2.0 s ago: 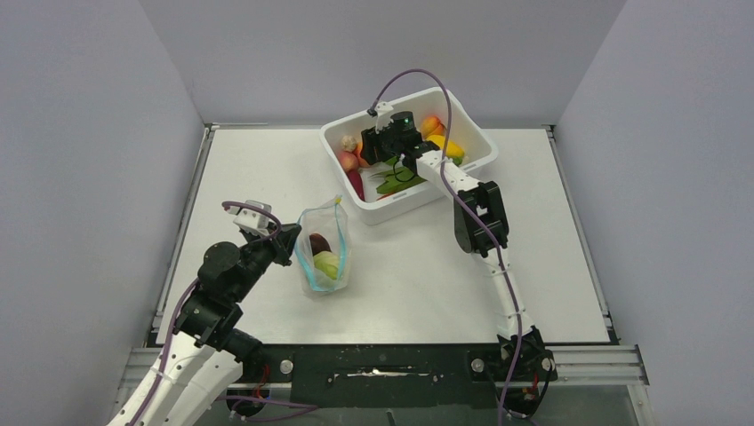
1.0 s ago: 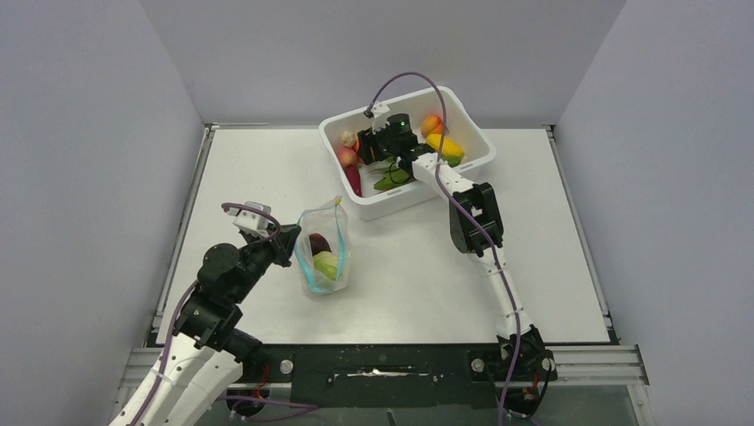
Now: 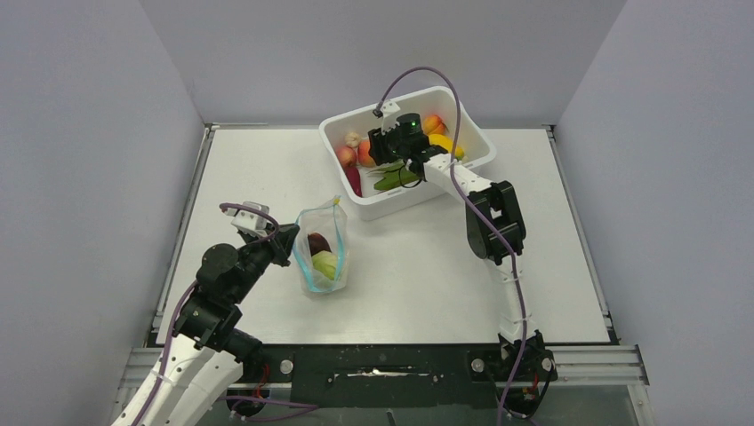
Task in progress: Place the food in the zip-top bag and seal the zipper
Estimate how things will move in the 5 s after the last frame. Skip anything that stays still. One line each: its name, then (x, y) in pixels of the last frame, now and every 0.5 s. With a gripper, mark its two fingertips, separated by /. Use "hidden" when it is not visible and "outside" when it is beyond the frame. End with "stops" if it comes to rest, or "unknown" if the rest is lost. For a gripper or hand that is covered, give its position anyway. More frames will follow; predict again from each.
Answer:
red-orange peach: (370, 153) (370, 154) (369, 156) (369, 157) (370, 150) (381, 153) (383, 161) (376, 200) (354, 222) (336, 240) (332, 232)
garlic bulb: (352, 139) (353, 139) (353, 139) (353, 139) hidden (370, 151) stops
robot's left gripper: (297, 225)/(297, 225) (297, 225)/(297, 225) (297, 225)/(297, 225) (296, 225)/(296, 225) (296, 224)/(296, 224) (296, 224)/(296, 224) (300, 225)/(300, 225) (306, 226)/(306, 226) (311, 223)/(311, 223) stops
robot's right gripper: (371, 152)/(382, 146) (362, 155)/(383, 144) (363, 159)/(381, 149) (365, 160)/(383, 150) (368, 154)/(387, 144) (378, 161)/(398, 151) (377, 173)/(398, 161) (375, 209)/(394, 196) (356, 231)/(371, 214) (336, 248)/(352, 233) (330, 241)/(350, 226)

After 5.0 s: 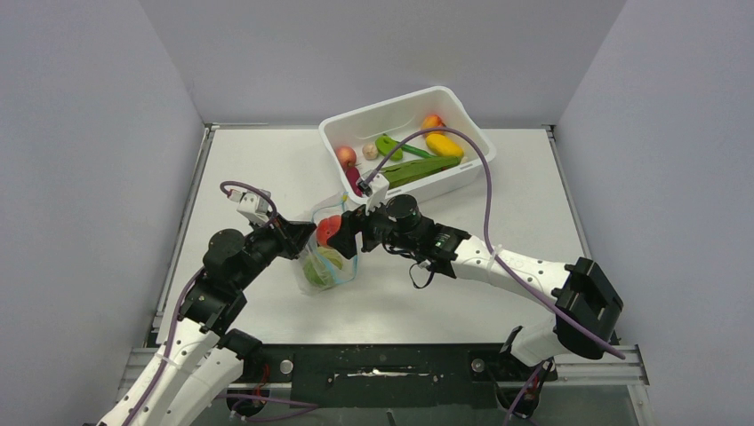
red-orange peach: (332, 232) (336, 247) (329, 234) stops
green starfruit: (388, 146) (388, 146) (388, 146) (388, 146) (388, 146) (388, 146) (385, 146) (383, 144) (384, 138) (385, 129) (386, 127)
robot's right gripper: (330, 240)/(350, 226) (328, 241)/(348, 224) (368, 201)/(388, 187) (385, 160)/(402, 152) (385, 144)/(399, 137) (386, 150)/(401, 141) (385, 158)/(401, 150) (386, 157)/(394, 152) (387, 153)/(395, 149) (388, 141)/(396, 137) (391, 143)/(399, 139)

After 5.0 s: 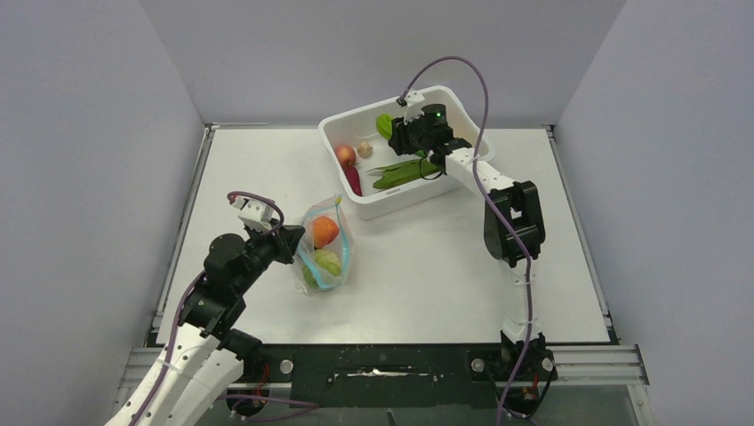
green starfruit: (386, 127) (379, 138) (362, 174) (348, 204) (333, 234) (331, 241) (332, 245) (332, 243) stops
robot's right gripper: (391, 142)/(399, 138) (385, 150)/(393, 145) (373, 188)/(381, 182) (359, 229)/(367, 222) (348, 253)/(355, 246) (336, 251)/(346, 244) (334, 255)/(349, 244) (335, 233)/(352, 220) (372, 169)/(387, 162) (380, 156)/(395, 150) (384, 149)/(397, 142)

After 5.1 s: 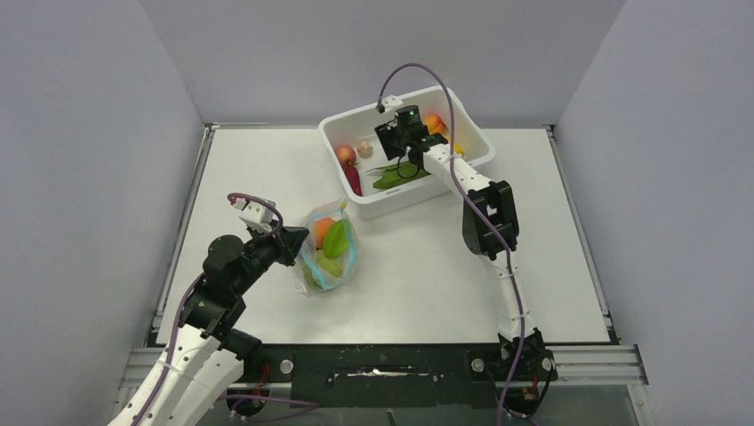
robot's right gripper: (388, 148)/(400, 141) (390, 152)/(402, 145) (398, 153)/(401, 152) (399, 148)/(400, 148) (395, 129)/(400, 127) (389, 143)/(399, 138) (390, 150)/(394, 149) (395, 146)/(395, 146) (395, 128)/(408, 122) (412, 125)/(436, 114) (422, 135)/(446, 124)

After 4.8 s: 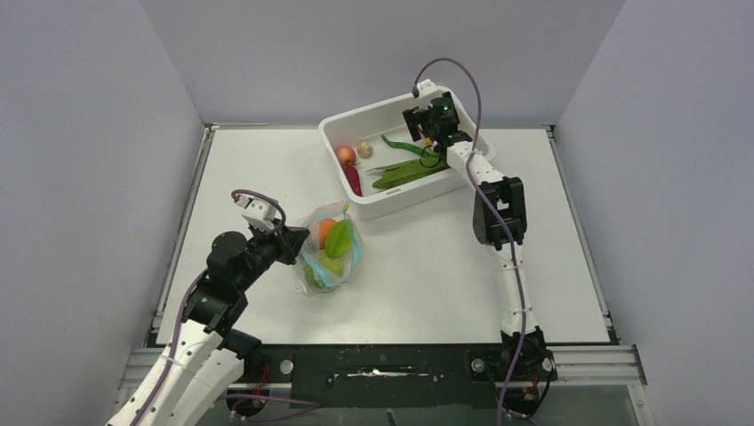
yellow-orange peach: (432, 125) (428, 124) (428, 124) (421, 119) (418, 119) (409, 124) (403, 132) (396, 158) (369, 199) (346, 218) (331, 227)
robot's left gripper: (308, 229)/(308, 229) (309, 230)/(309, 230) (308, 230)/(308, 230) (307, 230)/(307, 230) (306, 229)/(306, 229) (306, 229)/(306, 229) (306, 229)/(306, 229) (307, 229)/(307, 229) (310, 220)/(310, 220) (314, 216)/(314, 216) (314, 215)/(314, 215)
robot's right gripper: (417, 125)/(443, 113) (423, 137)/(443, 126) (424, 136)/(440, 128) (415, 136)/(430, 128) (414, 124)/(430, 116) (408, 135)/(425, 128) (399, 136)/(418, 129) (395, 164)/(413, 156) (377, 207)/(392, 196) (343, 236)/(357, 224) (326, 240)/(341, 229)

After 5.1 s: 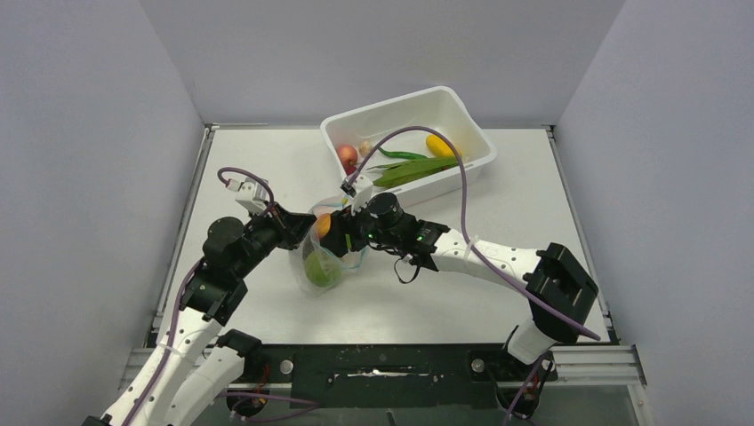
yellow-orange peach: (331, 227) (318, 241) (310, 249) stops
robot's left gripper: (314, 215)/(314, 215) (313, 218)/(313, 218) (309, 219)/(309, 219) (306, 225)/(306, 225) (307, 227)/(307, 227) stops
robot's right gripper: (325, 240)/(340, 229) (321, 240)/(343, 222) (345, 227)/(362, 211) (384, 173)/(397, 166) (369, 156)/(386, 148) (355, 148)/(370, 143) (360, 147)/(377, 142) (362, 160)/(379, 152) (364, 157)/(377, 150) (370, 145)/(374, 143) (367, 143)/(373, 137)

